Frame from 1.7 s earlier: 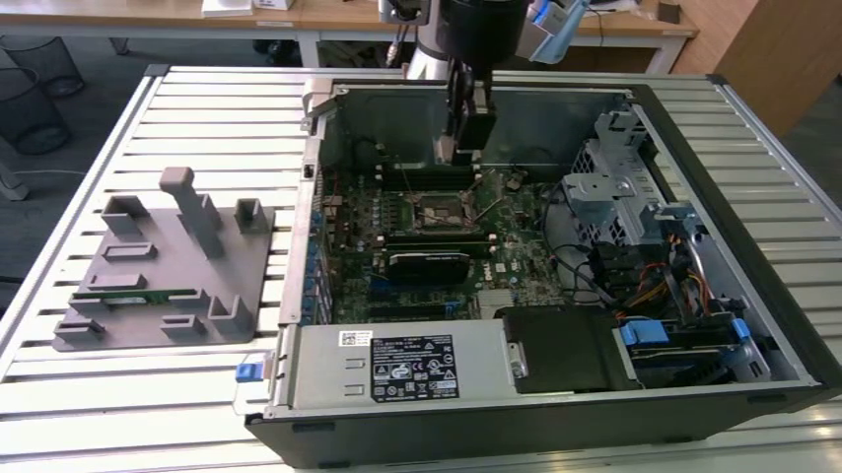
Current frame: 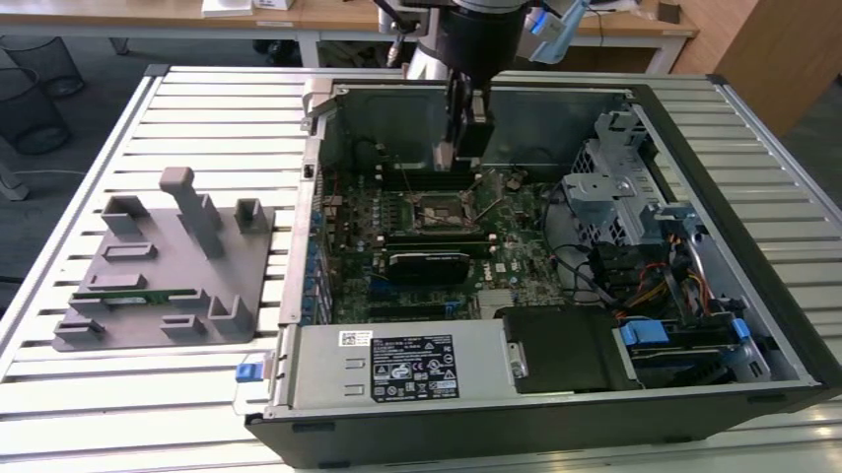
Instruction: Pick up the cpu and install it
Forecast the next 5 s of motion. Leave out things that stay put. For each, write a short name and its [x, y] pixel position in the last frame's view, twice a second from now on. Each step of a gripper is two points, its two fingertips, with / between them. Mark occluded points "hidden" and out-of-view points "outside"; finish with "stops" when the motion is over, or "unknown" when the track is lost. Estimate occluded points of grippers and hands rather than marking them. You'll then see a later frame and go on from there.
gripper: [452, 151]/[456, 177] [451, 156]/[455, 181] [449, 160]/[455, 185] [448, 163]/[455, 188] [448, 165]/[454, 190] [448, 167]/[454, 191] [448, 168]/[454, 193] stops

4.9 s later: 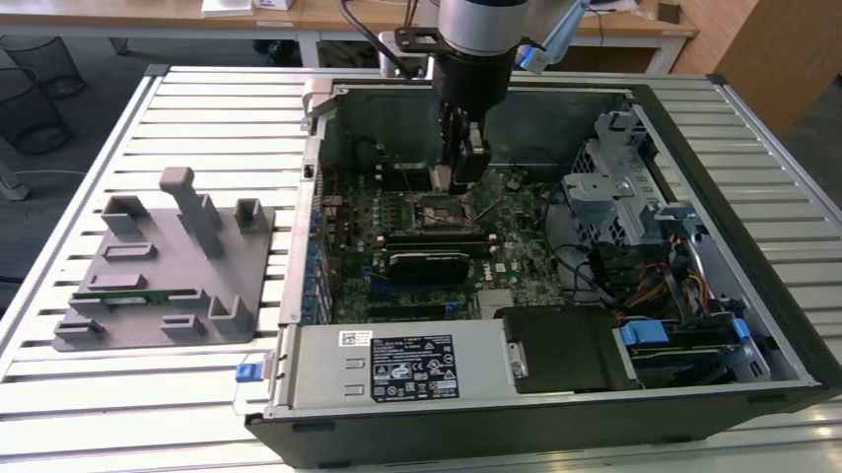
gripper: [447, 173]/[453, 198] [447, 175]/[453, 200] [446, 176]/[452, 201] [446, 177]/[452, 202] [445, 179]/[451, 204] [445, 181]/[451, 205] [445, 181]/[450, 206] [445, 184]/[450, 208] [444, 187]/[449, 211] stops

